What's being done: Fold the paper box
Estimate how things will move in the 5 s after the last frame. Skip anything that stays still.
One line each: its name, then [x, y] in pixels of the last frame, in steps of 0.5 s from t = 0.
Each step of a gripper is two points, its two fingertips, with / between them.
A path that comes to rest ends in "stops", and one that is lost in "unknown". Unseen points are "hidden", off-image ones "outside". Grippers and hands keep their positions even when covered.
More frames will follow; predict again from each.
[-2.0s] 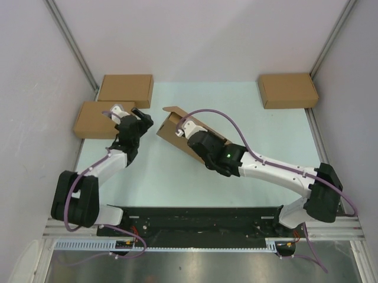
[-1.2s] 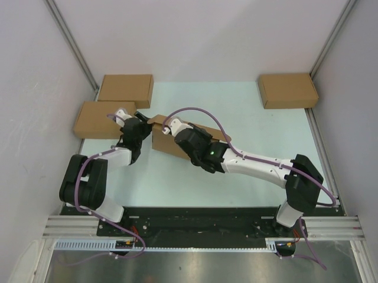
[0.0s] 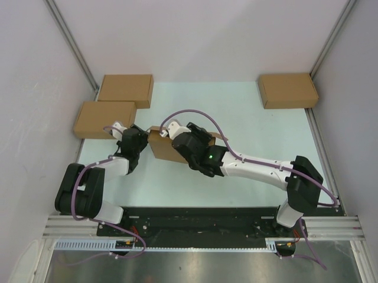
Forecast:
brown cardboard box with flaps: [182, 146] [182, 146] [182, 146] [189, 146] stops
robot's left gripper: [139, 142]/[147, 133] [137, 142]/[145, 132] [137, 146]/[145, 136] [146, 152]/[154, 143] [137, 153]/[146, 143] [122, 154]/[132, 142] [119, 148]/[129, 137] [119, 148]/[129, 137] [117, 146]/[127, 135] [117, 142]/[128, 132] [124, 125]/[137, 123]
robot's right gripper: [195, 138]/[203, 129] [210, 119]/[225, 112] [253, 145]/[253, 145] [230, 152]/[230, 152] [241, 144]/[241, 144] [234, 142]/[252, 136] [228, 138]/[240, 128] [229, 136]/[237, 128] [229, 131]/[232, 128] [229, 129]/[230, 128] [227, 129]/[228, 129]

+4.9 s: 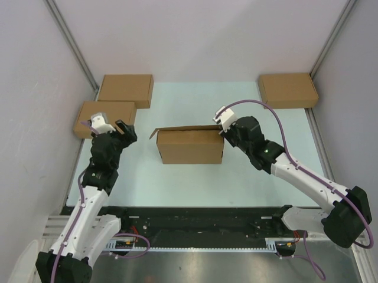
brown cardboard box with flaps: [190, 145] [190, 145] [190, 145] [189, 145] [188, 143] [188, 139] [188, 135] [189, 134] stops
robot's left gripper: [117, 131]/[132, 125] [137, 123]/[150, 127] [143, 131]/[153, 136] [146, 134]/[154, 137] [153, 132]/[153, 132] [154, 128]/[154, 128] [156, 124]/[156, 124] [157, 121]/[157, 121] [157, 120]/[157, 120] stops
robot's right gripper: [227, 129]/[228, 129] [228, 129]/[228, 129] [227, 130]/[227, 129] [227, 130]/[227, 129] [225, 131]/[225, 131] [224, 126]/[225, 126] [223, 124]/[223, 124] [222, 120]/[222, 120] [220, 118]/[220, 118] stops

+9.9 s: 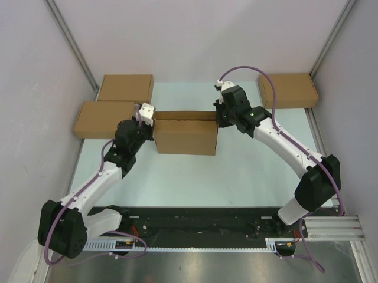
robot's right gripper: [217, 120]/[217, 120] [217, 120]/[217, 120] [216, 120]/[216, 120] [216, 120]/[216, 120] [215, 121]/[215, 121] [215, 121]/[215, 121] [214, 121]/[214, 121] [214, 122]/[214, 122] [214, 124]/[214, 124] [211, 130]/[215, 128] [209, 136]/[219, 133]

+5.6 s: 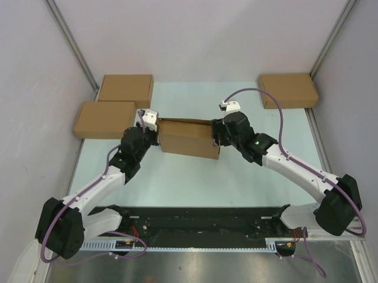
robot's right gripper: [213, 135]/[227, 132] [218, 131]/[229, 129] [222, 129]/[226, 128] [224, 128]/[224, 128] [223, 128]/[223, 128] stops

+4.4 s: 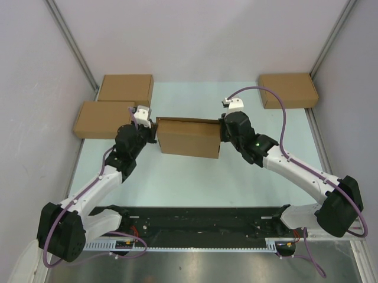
robot's right gripper: [221, 128]/[221, 128] [221, 128]/[221, 128] [220, 131]/[220, 131] [218, 136]/[224, 135] [221, 140]/[232, 138] [221, 121]/[230, 120] [219, 122]/[228, 121] [219, 121]/[230, 124] [217, 125]/[224, 129] [219, 125]/[226, 131] [223, 124]/[234, 127]

